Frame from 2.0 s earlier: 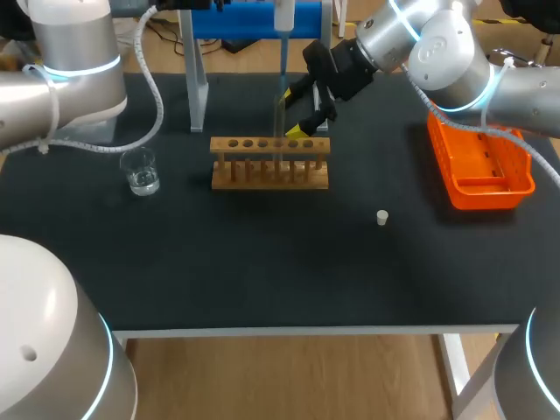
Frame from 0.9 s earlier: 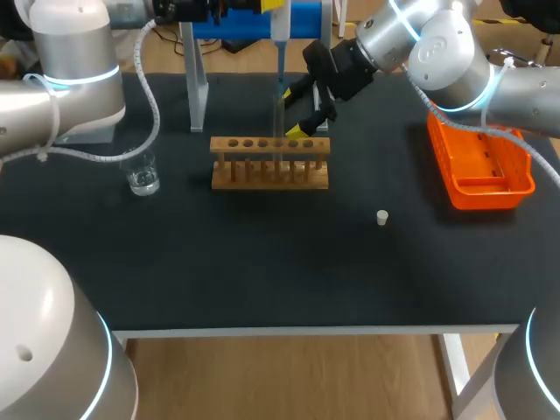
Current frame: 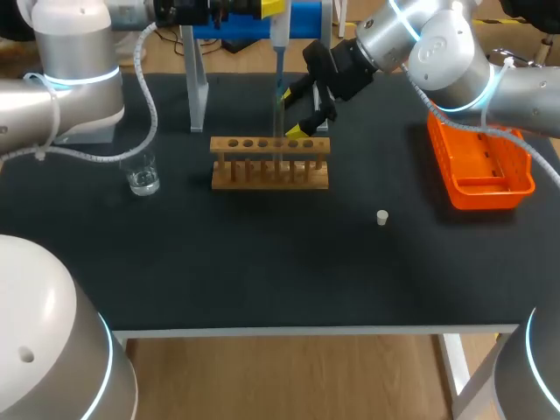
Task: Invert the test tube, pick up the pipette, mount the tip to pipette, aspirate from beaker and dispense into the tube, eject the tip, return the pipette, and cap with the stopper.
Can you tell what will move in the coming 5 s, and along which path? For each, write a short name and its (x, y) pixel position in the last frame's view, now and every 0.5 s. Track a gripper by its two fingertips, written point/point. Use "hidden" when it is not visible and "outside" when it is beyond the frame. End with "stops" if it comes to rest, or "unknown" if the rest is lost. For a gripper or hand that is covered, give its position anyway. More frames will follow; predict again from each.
white and blue pipette with blue tip: (280, 22) (281, 27) (281, 29) (280, 31) (281, 36) (282, 39) stops
robot's left gripper: outside outside/(285, 6) (285, 1)/(285, 9) (285, 3)/(285, 11) (285, 6)/(285, 14) (286, 11)/(287, 19) stops
robot's right gripper: (286, 138)/(279, 110) (286, 138)/(279, 110) (286, 138)/(279, 110) (286, 138)/(279, 110) (286, 138)/(279, 110) (286, 138)/(279, 110) (286, 138)/(279, 110) (286, 138)/(279, 110) (286, 138)/(279, 110) (287, 132)/(280, 104) (298, 101)/(293, 72)

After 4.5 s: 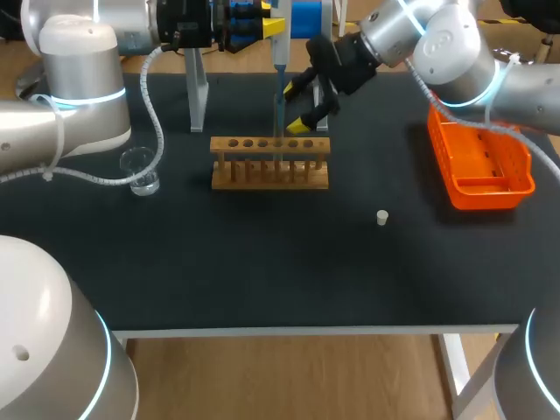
robot's right gripper: (287, 132)/(280, 104) (298, 101)/(293, 72) (314, 62)/(309, 31) (318, 54)/(314, 22) (319, 31)/outside outside outside outside outside outside outside

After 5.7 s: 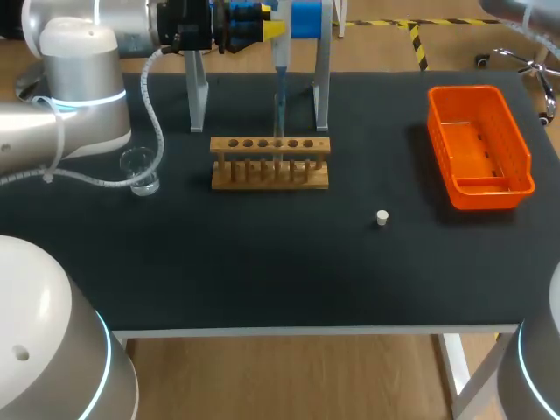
white and blue pipette with blue tip: (281, 44) (281, 41) (281, 41) (281, 41) (281, 41) (281, 41) (281, 41) (281, 41) (284, 40) (285, 37) (286, 32)
robot's left gripper: (284, 14)/(285, 22) (284, 13)/(285, 21) (284, 13)/(285, 21) (284, 13)/(285, 21) (284, 13)/(285, 21) (284, 13)/(285, 21) (284, 13)/(285, 21) (284, 13)/(285, 21) (288, 11)/(289, 19) (289, 8)/(290, 16) (290, 2)/(291, 11)
robot's right gripper: outside outside (330, 61)/(323, 28) (317, 90)/(309, 59) (306, 118)/(300, 89) (291, 136)/(286, 107) (286, 143)/(281, 115) stops

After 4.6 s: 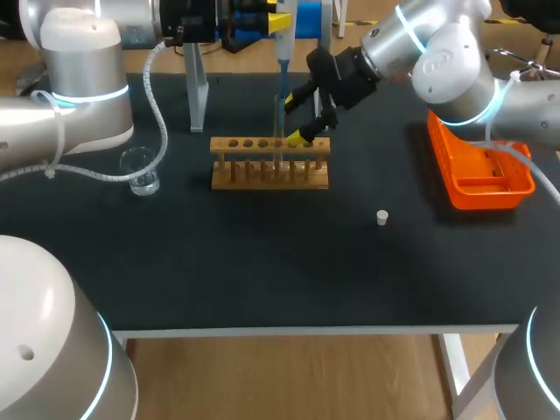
white and blue pipette with blue tip: (285, 36) (286, 31) (285, 24) (283, 18) (286, 10) (283, 4) (261, 35) (249, 82) (256, 121) (262, 129) (263, 126)
robot's left gripper: (289, 7)/(290, 15) (290, 1)/(291, 10) outside/(289, 6) outside outside outside outside (248, 56)/(250, 67) (259, 99)/(260, 110) (265, 102)/(266, 113) (267, 100)/(269, 110)

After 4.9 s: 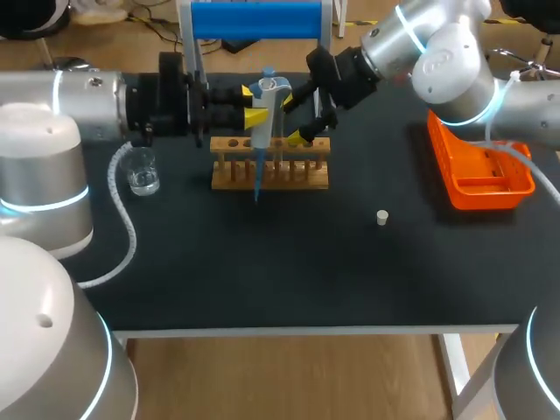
robot's right gripper: (285, 143)/(280, 115) (285, 143)/(280, 115) (303, 137)/(301, 107) (329, 150)/(319, 116) (321, 167)/(308, 131) (303, 169)/(290, 130) (278, 161)/(270, 124) (257, 148)/(252, 112) (246, 141)/(241, 108) (241, 138)/(237, 105) (240, 136)/(236, 110)

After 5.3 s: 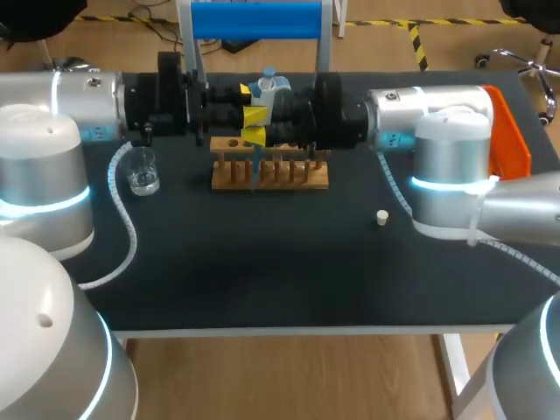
white and blue pipette with blue tip: (261, 123) (263, 123) (286, 108) (344, 82) (402, 56) (451, 43) (486, 51) (504, 60) (509, 66) (511, 72) (514, 77)
robot's left gripper: (265, 98)/(267, 109) (267, 98)/(268, 110) (265, 87)/(271, 126) stops
robot's right gripper: (238, 132)/(237, 121) (241, 134)/(239, 124) (266, 117)/(263, 108) (328, 84)/(325, 76) (387, 64)/(383, 56) (437, 50)/(432, 42) (470, 60)/(465, 52) (491, 70)/(485, 62) (489, 75)/(482, 67) (498, 84)/(491, 77) (498, 88)/(491, 81)

